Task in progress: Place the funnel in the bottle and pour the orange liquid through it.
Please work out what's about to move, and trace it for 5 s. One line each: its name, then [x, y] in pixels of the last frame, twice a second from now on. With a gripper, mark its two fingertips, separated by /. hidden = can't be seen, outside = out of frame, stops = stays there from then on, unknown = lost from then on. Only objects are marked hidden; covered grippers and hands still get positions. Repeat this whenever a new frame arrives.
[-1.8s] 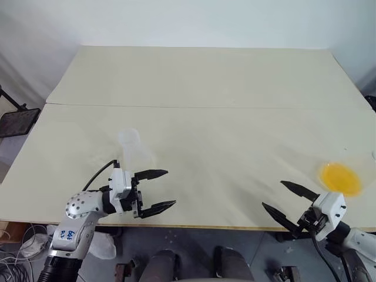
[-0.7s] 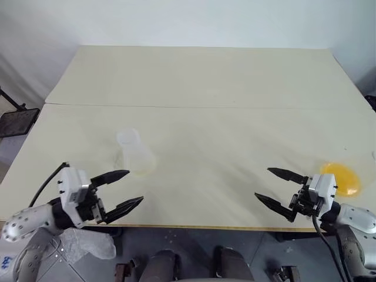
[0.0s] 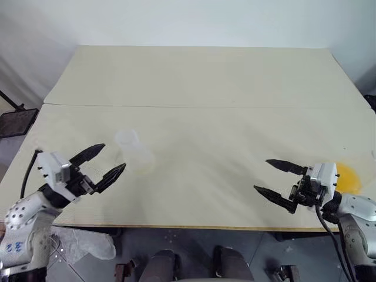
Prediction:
small frosted plastic bottle: [136, 153] [136, 153] [164, 151] [191, 149] [219, 149] [225, 148] [231, 147] [236, 147] [236, 147] [233, 147] [231, 147]
clear funnel: [107, 157] [107, 157] [108, 157] [109, 156] [111, 156] [113, 156] [114, 156] [116, 156] [116, 156] [110, 157] [97, 159]
left gripper: [106, 145]/[126, 163] [122, 129]/[140, 150] [158, 129]/[171, 151] [194, 128]/[201, 151] [229, 129]/[230, 153] [235, 129]/[238, 150] [242, 129]/[245, 147] [247, 128]/[251, 147] [236, 127]/[242, 151] [205, 113]/[211, 139] [155, 123]/[166, 146]
right gripper: [265, 160]/[253, 186] [266, 156]/[252, 182] [274, 159]/[259, 184] [283, 161]/[266, 185] [295, 166]/[276, 189] [298, 165]/[277, 189] [301, 165]/[279, 188] [302, 164]/[279, 188] [301, 164]/[278, 188] [300, 160]/[279, 186] [294, 159]/[276, 185]

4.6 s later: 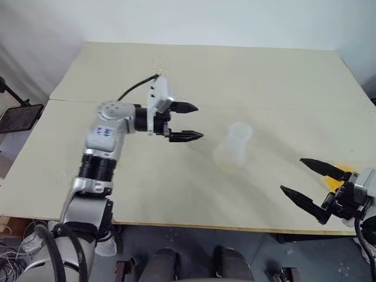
clear funnel: [109, 157] [95, 160] [81, 163] [68, 165] [68, 165] [67, 164] [66, 163] [64, 162] [61, 162] [60, 161] [64, 158]
left gripper: [199, 109]/[204, 135] [144, 126]/[156, 148] [90, 144]/[109, 162] [52, 155]/[76, 169] [58, 153]/[80, 168] [40, 153]/[65, 167] [34, 152]/[60, 164] [28, 149]/[54, 161] [28, 152]/[53, 164] [49, 155]/[66, 164] [70, 156]/[78, 161]
right gripper: [300, 159]/[280, 186] [293, 159]/[275, 185] [285, 158]/[271, 184] [280, 159]/[268, 186] [269, 162]/[261, 195] [255, 164]/[251, 200] [248, 161]/[246, 196] [249, 160]/[245, 194] [250, 158]/[244, 190] [252, 158]/[247, 191] [255, 158]/[249, 190]

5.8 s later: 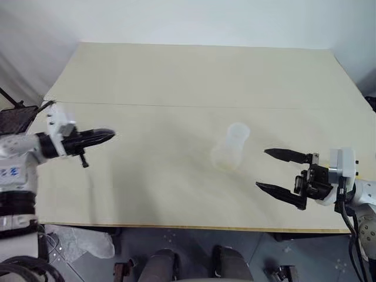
clear funnel: [105, 134] [171, 101] [206, 100] [229, 108] [237, 113] [240, 117] [243, 120] [245, 121] stops
left gripper: [115, 132]/[116, 135] [179, 105]/[179, 109] [211, 107]/[210, 110] [230, 115]/[229, 119] [236, 120]/[234, 123] [240, 121]/[237, 125] [243, 122]/[240, 126] [256, 114]/[236, 134] [264, 103]/[238, 134] [249, 80]/[233, 117] [204, 104]/[200, 136]
right gripper: [263, 151]/[256, 183] [278, 149]/[265, 180] [284, 145]/[268, 175] [288, 143]/[269, 171] [289, 144]/[268, 172] [289, 147]/[267, 174] [290, 150]/[267, 177] [291, 150]/[268, 176] [296, 146]/[272, 173] [304, 144]/[279, 170] [321, 144]/[291, 164]

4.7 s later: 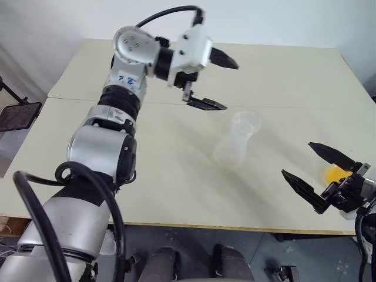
large clear conical flask: [356, 172] [354, 172] [354, 172] [354, 171] [352, 169] [352, 168] [353, 167] [343, 147] [325, 125] [293, 103] [290, 98]
left gripper: [239, 68]/[227, 108] [182, 129]/[182, 154] [185, 135]/[185, 162] [187, 136]/[188, 163] [187, 131]/[188, 159] [183, 135]/[186, 162] [183, 135]/[186, 163] [183, 129]/[185, 156] [183, 122]/[183, 149] [183, 109]/[186, 135] [184, 113]/[186, 139]
right gripper: [308, 143]/[281, 170] [330, 144]/[298, 160] [358, 169]/[320, 173] [375, 185]/[339, 186] [375, 165]/[365, 166] [375, 146]/[372, 148] [375, 139]/[369, 140] [368, 116]/[347, 120] [350, 95]/[317, 102] [301, 66]/[271, 90] [274, 74]/[256, 104]

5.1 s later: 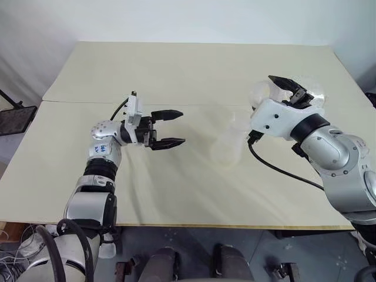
large clear conical flask: [289, 97] [293, 89] [295, 85] [294, 82] [297, 78] [297, 76] [297, 73] [294, 74] [293, 73] [294, 72] [293, 70]
left gripper: [184, 114]/[186, 140] [190, 118]/[192, 146] [194, 120]/[196, 147] stops
right gripper: [269, 76]/[253, 107] [263, 76]/[252, 110] [261, 77]/[251, 112] [255, 82]/[250, 114] [255, 81]/[251, 114] [255, 82]/[252, 114] [253, 84]/[253, 115] [250, 87]/[252, 116] [249, 88]/[252, 116] stops

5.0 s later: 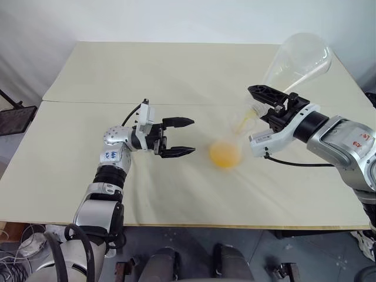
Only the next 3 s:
large clear conical flask: [293, 70] [292, 66] [290, 69] [295, 83] [299, 117] [300, 130] [299, 132]
left gripper: [195, 122]/[196, 149] [196, 120]/[196, 147] [195, 121]/[196, 148] [188, 111]/[190, 138] [187, 106]/[190, 132] [189, 114]/[190, 140] [186, 119]/[187, 143]
right gripper: [247, 88]/[253, 116] [246, 88]/[253, 115] [246, 88]/[252, 115] [272, 62]/[255, 96] [318, 89]/[289, 97] [325, 102]/[300, 105] [342, 85]/[307, 92]

